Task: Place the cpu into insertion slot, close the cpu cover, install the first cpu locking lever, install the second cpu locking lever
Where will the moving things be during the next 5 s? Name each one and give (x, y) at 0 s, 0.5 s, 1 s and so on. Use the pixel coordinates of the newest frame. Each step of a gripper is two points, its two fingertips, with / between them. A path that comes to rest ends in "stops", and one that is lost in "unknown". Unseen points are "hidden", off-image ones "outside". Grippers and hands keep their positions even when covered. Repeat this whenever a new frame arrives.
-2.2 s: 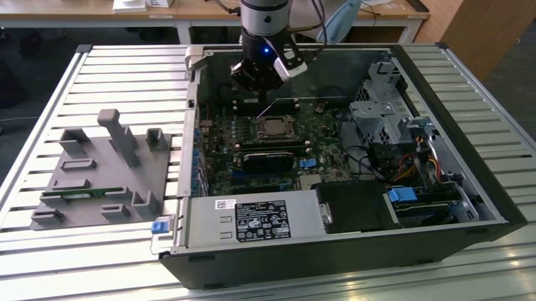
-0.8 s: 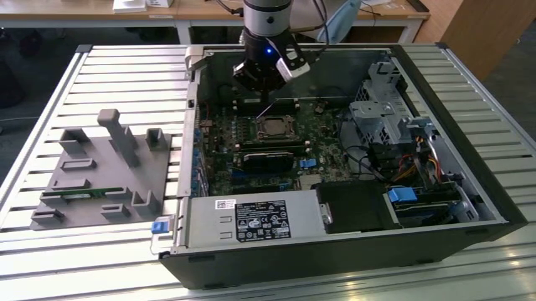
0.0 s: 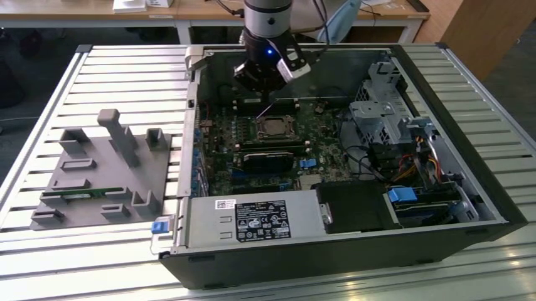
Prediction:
gripper: (265, 107)/(264, 107) (266, 107)/(266, 107) (267, 107)/(267, 107) (269, 108)/(269, 108) (271, 108)/(271, 108) (272, 109)/(272, 109) (275, 110)/(274, 110) (276, 110)/(276, 110) stops

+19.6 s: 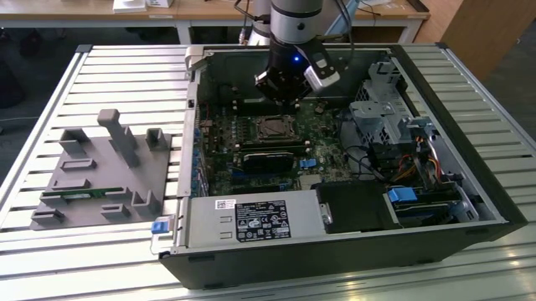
gripper: (284, 116)/(284, 116) (284, 118)/(284, 118) (285, 120)/(284, 120) (285, 123)/(285, 123) (285, 123)/(285, 123) (284, 123)/(284, 123) (284, 125)/(284, 125) (284, 127)/(284, 127) stops

